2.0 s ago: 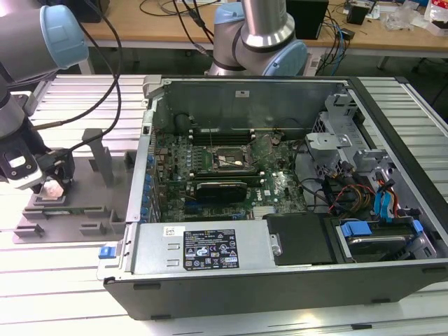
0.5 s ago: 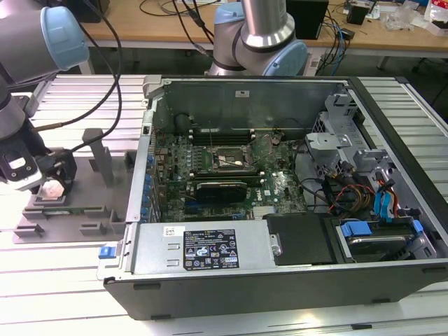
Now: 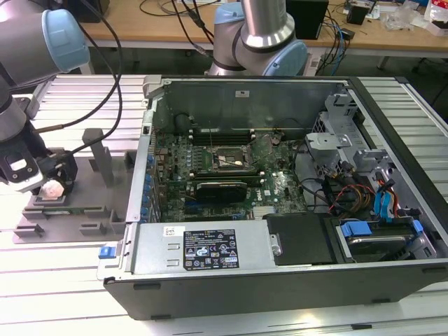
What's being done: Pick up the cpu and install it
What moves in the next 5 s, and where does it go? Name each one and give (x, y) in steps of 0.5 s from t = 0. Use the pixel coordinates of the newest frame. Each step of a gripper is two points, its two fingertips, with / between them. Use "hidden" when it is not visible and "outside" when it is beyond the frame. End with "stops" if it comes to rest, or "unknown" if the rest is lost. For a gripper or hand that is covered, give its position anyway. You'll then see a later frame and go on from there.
square silver CPU: (53, 191) (53, 191) (53, 191) (53, 191) (53, 191) (53, 191) (53, 191) (50, 188) (48, 185) (46, 182) (43, 178)
gripper: (74, 191)/(45, 193) (74, 190)/(44, 193) (73, 191)/(44, 193) (74, 192)/(44, 194) (74, 191)/(44, 193) (74, 191)/(44, 193) (74, 191)/(45, 193) (71, 192)/(48, 193) (71, 192)/(48, 193) (68, 187)/(44, 188) (63, 180)/(40, 182)

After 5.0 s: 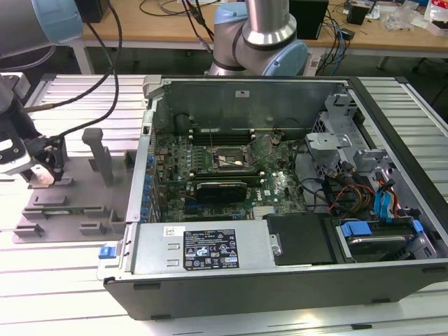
square silver CPU: (43, 178) (45, 182) (48, 186) (50, 188) stops
gripper: (63, 180)/(40, 182) (66, 185)/(43, 186) (68, 188)/(45, 189) (70, 190)/(47, 191) stops

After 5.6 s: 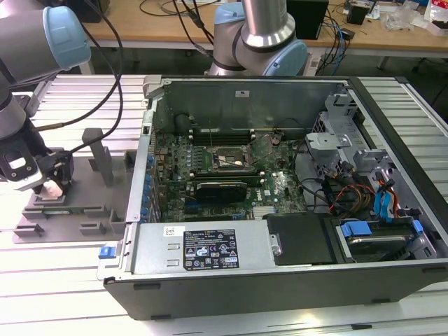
square silver CPU: (52, 190) (47, 184) (43, 179) (38, 173) (34, 167) (29, 161) (24, 154) (19, 146) (15, 140) (11, 134) (7, 128)
gripper: (70, 191)/(48, 193) (69, 189)/(46, 191) (65, 184)/(42, 185) (59, 174)/(35, 176) (55, 168)/(30, 169) (50, 160)/(24, 161) (46, 153)/(19, 155) (42, 148)/(14, 149) (38, 142)/(10, 143) (35, 137)/(7, 139) (30, 130)/(1, 131)

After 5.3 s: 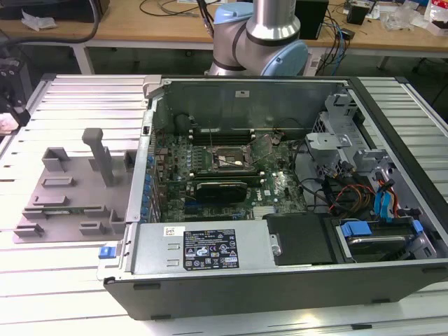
square silver CPU: (4, 125) (1, 119) (0, 116) (0, 113) (0, 109) (0, 105) (0, 100) (0, 97) stops
gripper: (29, 127)/outside (26, 122)/outside (25, 122)/outside (24, 119)/outside (15, 105)/outside (14, 103)/outside (17, 103)/outside (20, 103)/outside (22, 103)/outside (26, 103)/outside (30, 103)/outside

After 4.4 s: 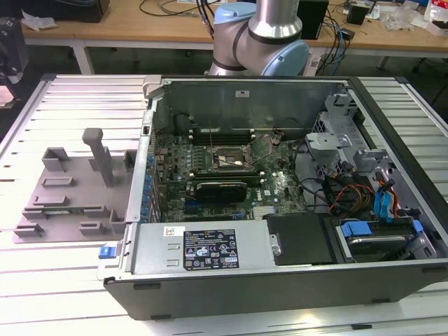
square silver CPU: (0, 97) (2, 97) (4, 97) (7, 97) (11, 97) (15, 97) (19, 97) (23, 97) (28, 97) (32, 97) (43, 97)
gripper: (25, 103)/outside (29, 103)/outside (32, 103)/outside (36, 103)/(4, 104) (40, 103)/(8, 104) (44, 103)/(12, 104) (48, 103)/(16, 104) (51, 103)/(19, 104) (56, 103)/(24, 104) (60, 103)/(28, 104) (70, 103)/(39, 104)

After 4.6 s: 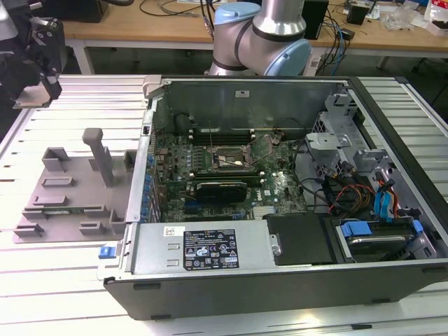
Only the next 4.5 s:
square silver CPU: (33, 97) (46, 97) (57, 97) (68, 97) (78, 97) (91, 96) (104, 96) (116, 96) (129, 96) (142, 95)
gripper: (61, 103)/(29, 104) (72, 103)/(41, 104) (81, 102)/(50, 103) (93, 102)/(62, 103) (103, 102)/(72, 103) (116, 102)/(86, 103) (131, 102)/(100, 103) (141, 102)/(110, 103) (151, 101)/(121, 102) (163, 101)/(133, 102)

